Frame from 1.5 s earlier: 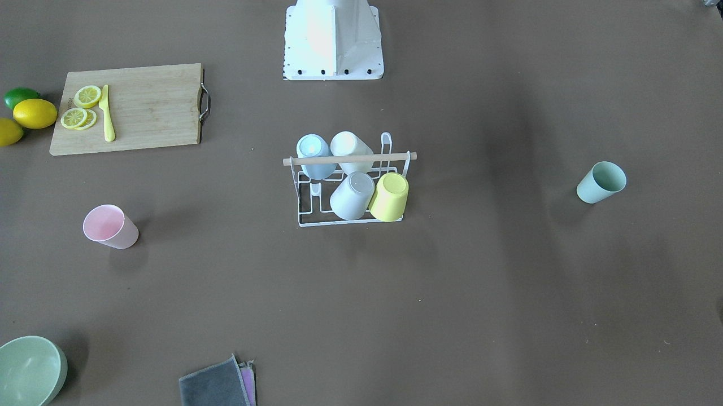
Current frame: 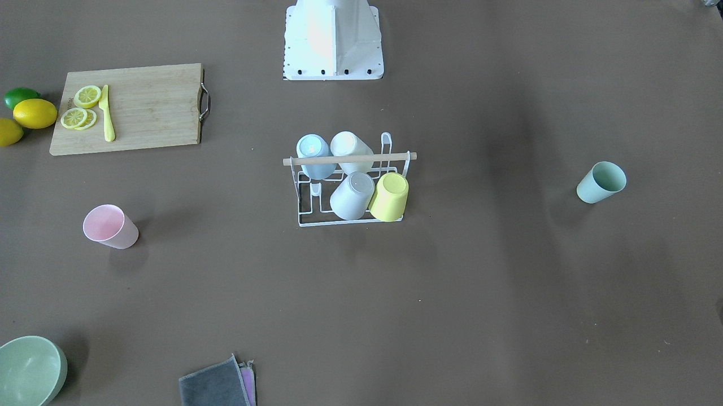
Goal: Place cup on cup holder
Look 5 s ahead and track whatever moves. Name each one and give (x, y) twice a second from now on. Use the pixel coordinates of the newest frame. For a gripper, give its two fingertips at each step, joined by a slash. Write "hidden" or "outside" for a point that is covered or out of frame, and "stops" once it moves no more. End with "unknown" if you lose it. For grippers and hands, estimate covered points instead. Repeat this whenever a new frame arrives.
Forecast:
robot's left gripper: outside outside outside outside outside/(696, 220) (704, 231)/(657, 225) (662, 224)/(619, 215) (643, 214)/(603, 204) (634, 210)/(595, 200) (619, 206)/(583, 198) (610, 196)/(575, 188)
robot's right gripper: outside outside outside outside (57, 197)/(7, 228) (100, 210)/(61, 248) (132, 208)/(105, 248) (143, 203)/(125, 243) (142, 207)/(129, 248) stops

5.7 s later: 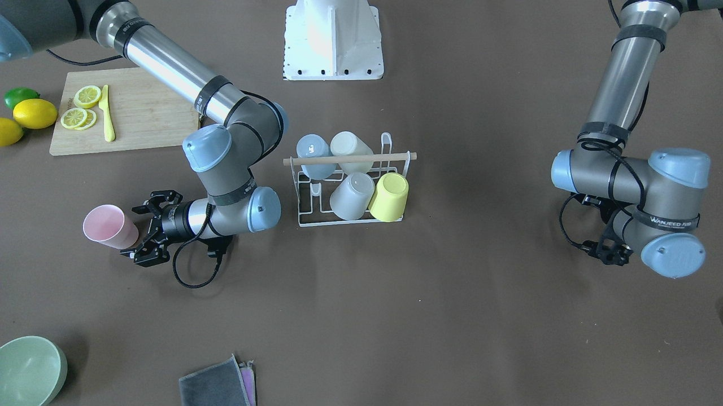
pink cup: (111, 227) (111, 227) (111, 227) (111, 227) (111, 227) (110, 226) (108, 225) (105, 225) (102, 224) (99, 223) (85, 226)
mint green cup: hidden (601, 182) (601, 182) (601, 182) (601, 182) (600, 179) (600, 177) hidden hidden (681, 173) (650, 205)
robot's left gripper: (614, 198)/(579, 186) (606, 203)/(571, 189) (606, 199)/(572, 183) (613, 197)/(580, 181) (610, 196)/(576, 180) (603, 193)/(573, 178) (606, 187)/(582, 175) (636, 182)/(610, 169) (688, 182)/(656, 167) (701, 190)/(661, 175) (675, 228)/(635, 214)
robot's right gripper: (135, 212)/(125, 251) (127, 213)/(116, 252) (122, 211)/(110, 250) (119, 211)/(108, 250) (116, 211)/(105, 249) (113, 209)/(102, 248) (111, 208)/(99, 247) (110, 209)/(98, 248) (106, 209)/(93, 248) (102, 208)/(89, 246) (96, 213)/(86, 243)

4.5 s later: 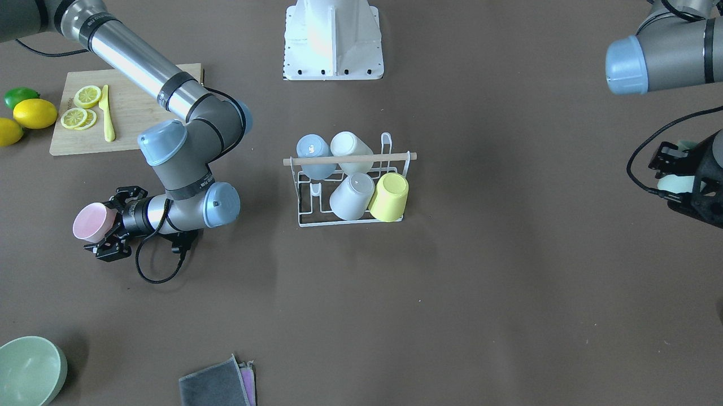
pink cup: (99, 223) (85, 226) (71, 229) hidden hidden hidden (36, 208) (59, 207) (92, 205) (122, 216) (147, 221)
mint green cup: (681, 173) (649, 205) (615, 232) (554, 204) (492, 175) (443, 148) (415, 124) (400, 115) (390, 112) (385, 114) (385, 118)
robot's left gripper: (701, 190)/(661, 176) (675, 229)/(634, 214) (629, 255)/(588, 238) (573, 250)/(532, 227) (482, 208)/(447, 186) (458, 167)/(423, 145) (425, 137)/(392, 120) (408, 121)/(377, 107) (400, 122)/(371, 108) (394, 126)/(366, 112) (392, 127)/(364, 114)
robot's right gripper: (101, 208)/(89, 246) (96, 213)/(86, 243) (71, 220)/(60, 250) (29, 213)/(10, 244) (8, 199)/outside (12, 189)/outside (33, 189)/(8, 219) (75, 188)/(58, 219) (105, 194)/(93, 226) (132, 212)/(125, 243) (156, 223)/(147, 254)

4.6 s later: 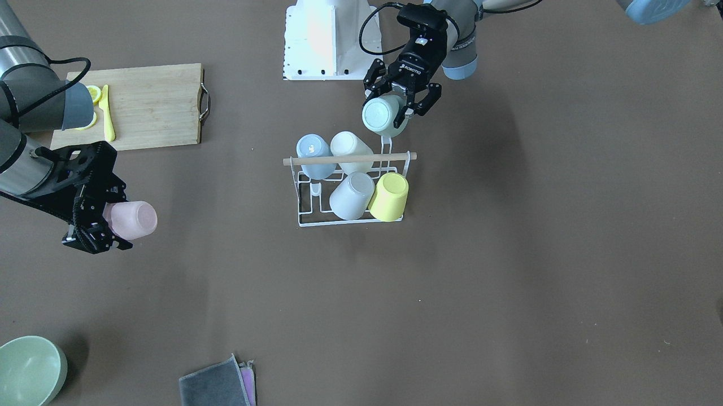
pink cup: (130, 220) (153, 222) (177, 224) (202, 217) (229, 204) (248, 191) (258, 183) (277, 179) (293, 176) (304, 178) (311, 177)
mint green cup: (384, 115) (385, 119) (387, 123) (386, 128) (383, 133) (382, 137) (385, 139) (387, 147) stops
robot's left gripper: (393, 126)/(365, 113) (393, 129)/(364, 116) (396, 133)/(367, 120) (395, 141)/(366, 129) (388, 146)/(360, 134) (392, 148)/(363, 136) (394, 148)/(365, 136) (392, 146)/(364, 134) (404, 143)/(365, 126) (412, 142)/(370, 124) (433, 136)/(383, 115)
robot's right gripper: (139, 215)/(131, 246) (162, 225)/(152, 255) (192, 223)/(182, 254) (207, 217)/(196, 249) (235, 206)/(222, 236) (274, 187)/(261, 217) (281, 180)/(264, 213) (304, 171)/(286, 205) (319, 171)/(302, 205) (331, 173)/(316, 206) (337, 170)/(323, 200)

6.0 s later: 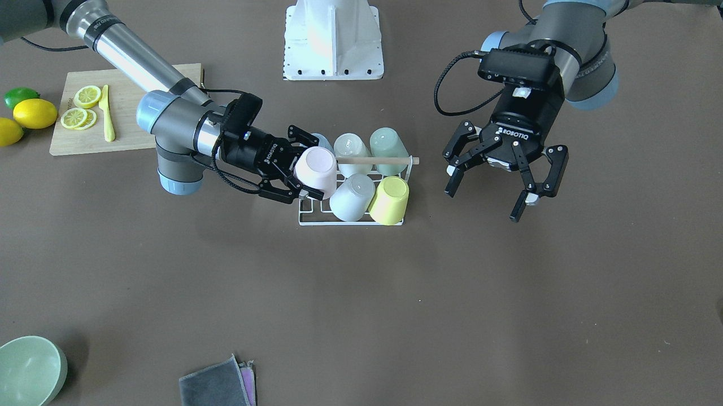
robot's left gripper: (509, 222)/(450, 199) (538, 267)/(483, 238) (585, 283)/(529, 259) (597, 284)/(541, 259) (626, 283)/(570, 261) (666, 266)/(610, 250) (687, 256)/(635, 245) outside/(695, 224) outside outside outside

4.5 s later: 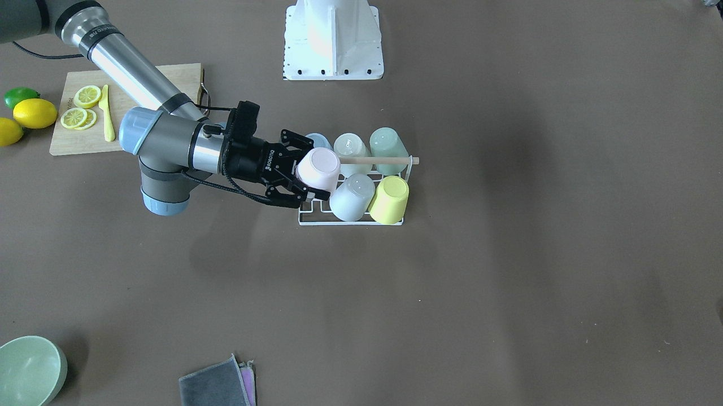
pink cup: (317, 173) (318, 173) (318, 182) (317, 198) stops
robot's right gripper: (336, 167)/(331, 197) (338, 166)/(333, 196) (335, 160)/(328, 200) (335, 160)/(328, 200) (333, 162)/(325, 204) (314, 193)/(302, 238) (270, 227)/(248, 273) (196, 254)/(158, 288) (75, 250)/(24, 264) outside outside

